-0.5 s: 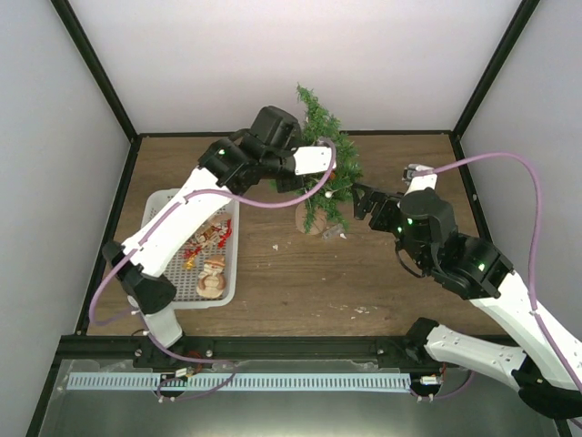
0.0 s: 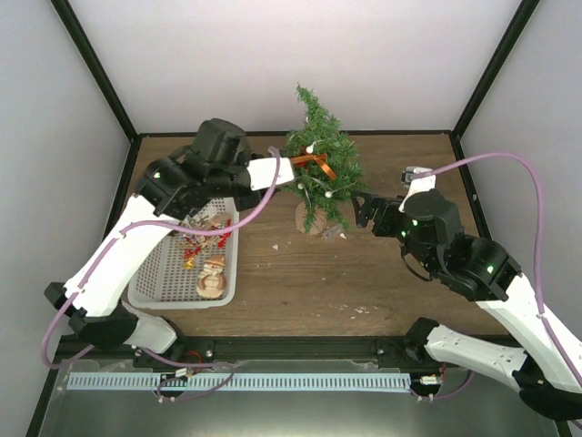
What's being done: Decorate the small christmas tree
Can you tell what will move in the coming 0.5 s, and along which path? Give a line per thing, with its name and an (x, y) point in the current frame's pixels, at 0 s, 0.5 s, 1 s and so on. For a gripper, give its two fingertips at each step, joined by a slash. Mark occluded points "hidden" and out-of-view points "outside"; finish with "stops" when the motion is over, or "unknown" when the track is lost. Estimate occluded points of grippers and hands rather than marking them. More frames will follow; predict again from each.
robot's left gripper: (274, 172)/(278, 190) (216, 190)/(231, 215)

